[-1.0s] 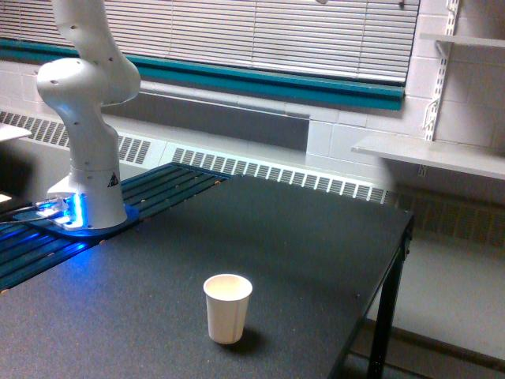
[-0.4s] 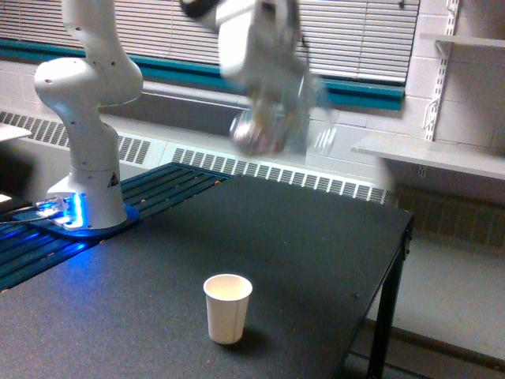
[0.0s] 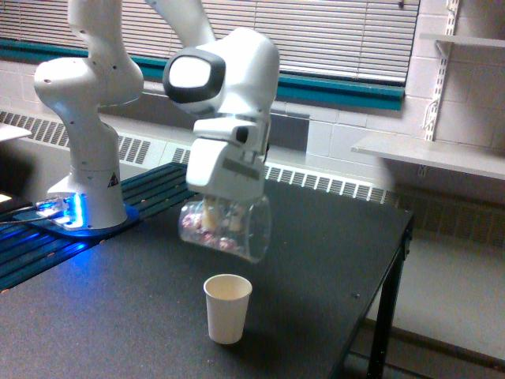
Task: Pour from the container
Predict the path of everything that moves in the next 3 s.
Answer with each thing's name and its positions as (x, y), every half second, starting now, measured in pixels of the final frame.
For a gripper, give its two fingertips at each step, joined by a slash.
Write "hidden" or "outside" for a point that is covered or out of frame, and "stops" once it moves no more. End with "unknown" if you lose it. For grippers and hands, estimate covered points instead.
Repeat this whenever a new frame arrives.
clear plastic container: (226, 225) (193, 219) (155, 238) (162, 242) (170, 246) (175, 241) (178, 233)
white paper cup: (227, 308) (227, 308) (227, 308) (227, 308) (227, 308) (226, 310) (239, 309)
wrapped peppermint candy: (227, 244) (194, 238) (155, 255) (173, 263) (192, 271) (247, 366) (216, 367)
wrapped peppermint candy: (208, 238) (178, 232) (138, 248) (156, 255) (174, 262) (267, 351) (264, 377)
wrapped peppermint candy: (202, 228) (172, 224) (132, 240) (144, 247) (156, 253) (194, 267) (286, 359)
wrapped peppermint candy: (193, 220) (163, 215) (124, 231) (136, 238) (148, 246) (187, 254) (251, 338)
wrapped peppermint candy: (189, 227) (157, 224) (118, 238) (130, 245) (142, 251) (169, 255) (215, 302)
gripper: (224, 232)/(226, 232) (192, 226)/(194, 227) (152, 242)/(154, 243) (160, 248)/(161, 249) (167, 251)/(168, 251) (173, 245)/(174, 247) (176, 238)/(176, 239)

